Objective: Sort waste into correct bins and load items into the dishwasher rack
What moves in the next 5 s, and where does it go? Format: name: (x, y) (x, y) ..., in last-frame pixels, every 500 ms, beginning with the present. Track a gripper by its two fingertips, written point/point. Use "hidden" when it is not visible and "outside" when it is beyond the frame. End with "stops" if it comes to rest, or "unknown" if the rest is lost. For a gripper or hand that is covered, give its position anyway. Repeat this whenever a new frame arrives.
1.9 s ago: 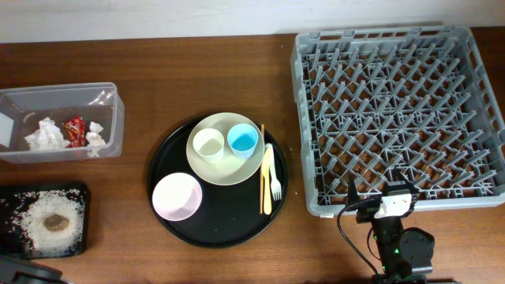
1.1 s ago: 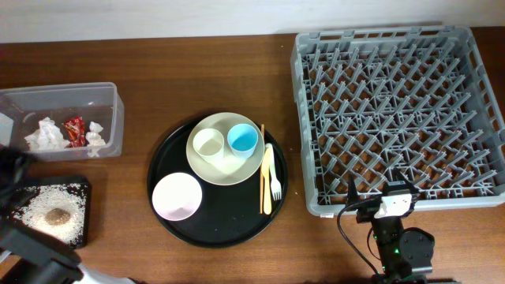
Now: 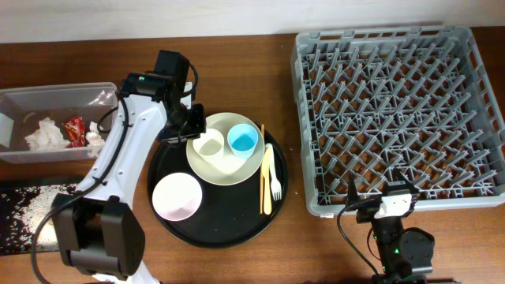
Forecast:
white cup: (209, 145) (208, 146) (208, 137) (207, 109) (214, 111) (253, 128) (265, 132) (277, 137) (279, 135) (293, 126) (347, 103)
robot's left gripper: (192, 136)/(199, 134) (195, 147)/(201, 146) (179, 133)/(179, 133) (191, 107)/(191, 107) (196, 114)/(196, 114) (249, 124)/(249, 124) (265, 128)/(265, 128) (273, 133)/(273, 133) (273, 133)/(273, 133) (265, 118)/(265, 118) (213, 117)/(213, 117)
robot's right gripper: (351, 175)/(393, 170) (351, 175)/(393, 170) (351, 175)/(393, 170) (340, 178)/(379, 167) (302, 176)/(304, 143) (294, 138)/(293, 129) (286, 145)/(283, 133) (285, 142)/(283, 134) (282, 145)/(280, 136) (283, 133)/(281, 123) (335, 119)/(332, 114)

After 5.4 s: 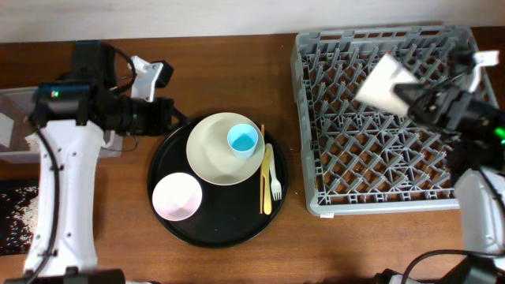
white cup: (387, 85) (441, 76) (496, 67) (450, 116) (404, 164) (411, 120) (418, 104) (414, 102) (392, 123) (356, 149) (341, 156)
robot's left gripper: (186, 120)/(186, 120) (180, 135)/(180, 135) (174, 136)/(174, 136) (170, 137)/(170, 137) (167, 138)/(167, 138) (164, 138)/(164, 138) (141, 141)/(181, 135) stops
robot's right gripper: (397, 88)/(393, 88) outside outside (475, 115)/(484, 110) (410, 170)/(413, 155) (425, 113)/(420, 114) (425, 113)/(420, 114) (401, 90)/(399, 95) (397, 130)/(415, 136) (350, 151)/(370, 150) (333, 153)/(352, 151)

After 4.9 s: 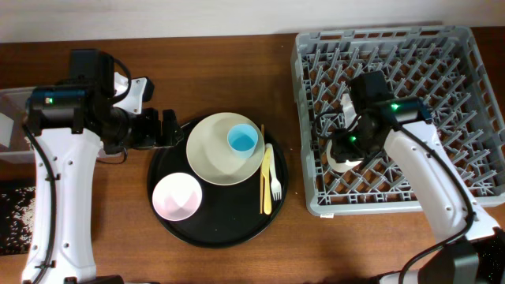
white cup: (342, 155) (337, 160) (333, 165) (330, 168) stops
blue cup: (242, 140) (242, 140) (242, 140) (242, 140) (242, 140) (242, 140) (244, 140) (234, 106) (255, 108) (262, 109) (262, 107)
robot's left gripper: (140, 141)/(181, 135) (140, 141)/(181, 135) (140, 141)/(181, 135) (140, 141)/(181, 134) (171, 108)/(205, 108) (226, 136)/(239, 135) (234, 141)/(234, 141) (197, 92)/(197, 92) (253, 110)/(253, 110) (254, 107)/(254, 107) (255, 106)/(255, 106)
robot's right gripper: (335, 154)/(355, 151) (331, 159)/(350, 157) (326, 162)/(354, 159) (320, 128)/(361, 122) (318, 134)/(360, 129) (319, 135)/(361, 130) (319, 138)/(360, 133) (277, 137)/(292, 119) (271, 121)/(283, 101) (268, 122)/(277, 104) (264, 126)/(270, 109)

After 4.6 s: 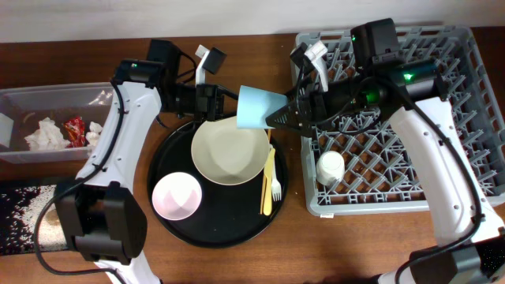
blue cup: (262, 108) (262, 107) (260, 106) (377, 128) (374, 124) (351, 124) (329, 126) (325, 125) (325, 125) (325, 125) hidden
beige plate: (230, 148) (230, 148) (230, 148) (230, 148) (230, 148) (230, 148) (230, 148) (230, 148) (230, 148) (230, 148) (224, 133)
robot's left gripper: (254, 106)/(254, 106) (255, 106)/(255, 106) (239, 100)/(239, 100) (165, 126)/(195, 120) stops
robot's right gripper: (268, 122)/(276, 104) (264, 125)/(270, 110) (267, 121)/(272, 110) (394, 133)/(418, 138) (383, 136)/(406, 141) (327, 121)/(347, 120) (320, 127)/(351, 125) (252, 140)/(279, 129) (251, 133)/(273, 125) (253, 136)/(266, 131) (257, 129)/(257, 129)

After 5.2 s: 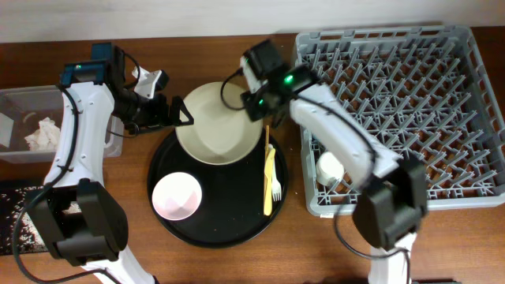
beige plate: (219, 123) (362, 51) (430, 38) (396, 63) (389, 68) stops
pink bowl: (177, 196) (177, 196) (177, 196) (177, 196) (176, 197) (175, 197) (210, 182) (394, 106) (472, 91) (481, 117) (453, 137)
wooden chopstick: (266, 170) (266, 170) (266, 170) (266, 170) (266, 170) (266, 170) (258, 170) (220, 174) (205, 175) stops
robot's right gripper: (255, 103)/(256, 103) outside (432, 41)/(433, 41) (365, 56)/(401, 39) (211, 158)/(236, 146) (187, 197)/(204, 191) (195, 194)/(195, 194) (442, 121)/(443, 122) outside (497, 116)/(498, 116) (444, 107)/(449, 106)

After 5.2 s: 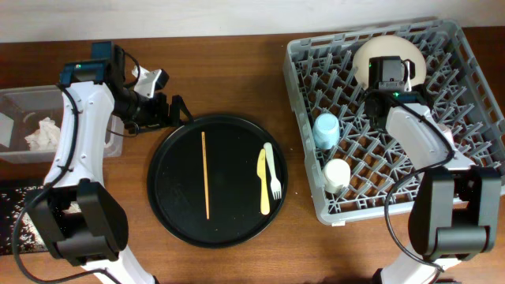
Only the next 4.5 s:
robot's left gripper: (161, 127)/(192, 121) (162, 127)/(192, 121) (161, 127)/(192, 121) (161, 127)/(192, 121) (161, 127)/(192, 121) (161, 125)/(192, 119) (145, 118)/(180, 114) (132, 117)/(169, 111) stops
robot's right gripper: (419, 106)/(431, 102) (445, 159)/(445, 160) (326, 136)/(339, 134) (308, 141)/(312, 141) (298, 120)/(329, 116) (282, 137)/(316, 134) (188, 177)/(205, 172) (197, 165)/(210, 162) (205, 167)/(208, 167) (216, 149)/(216, 149)

